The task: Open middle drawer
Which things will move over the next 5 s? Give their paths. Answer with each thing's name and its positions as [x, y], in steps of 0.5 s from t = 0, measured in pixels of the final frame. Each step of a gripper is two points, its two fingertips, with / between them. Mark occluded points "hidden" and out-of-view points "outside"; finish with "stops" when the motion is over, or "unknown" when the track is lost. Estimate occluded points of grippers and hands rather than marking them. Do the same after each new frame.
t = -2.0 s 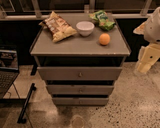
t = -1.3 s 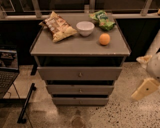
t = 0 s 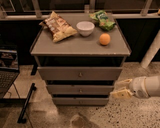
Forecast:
robot gripper: [116, 83]/[110, 94] [112, 89]/[109, 95] [109, 95]/[108, 96] [100, 105]/[99, 106] [90, 101]/[89, 103] [90, 103]/[89, 104] [91, 99]/[90, 101] [91, 94]/[91, 95] [94, 88]/[94, 90] [95, 86]/[94, 87] [98, 83]/[97, 84]

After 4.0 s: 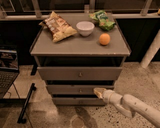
robot gripper: [94, 88]/[94, 90] [95, 86]/[94, 87] [98, 83]/[97, 84] [100, 81]/[100, 82] [100, 81]/[99, 82] [99, 82]/[98, 83] [98, 81]/[98, 82] [98, 81]/[98, 82] [98, 82]/[97, 83] [97, 83]/[97, 84] [97, 84]/[96, 85]

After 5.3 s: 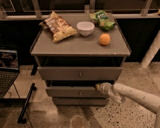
gray wooden drawer: [80, 90] [80, 92] [80, 93] [80, 93] [80, 95] [80, 97] [80, 98] [80, 99] stops
robot gripper: [96, 84]/[96, 86] [97, 86]/[97, 88] [98, 87]/[97, 88] [97, 88]/[97, 90] [98, 91]/[98, 93] [100, 95]/[100, 96] [100, 97]/[100, 98] [100, 98]/[100, 99] [101, 99]/[100, 100] [102, 98]/[101, 100] [103, 94]/[103, 95]

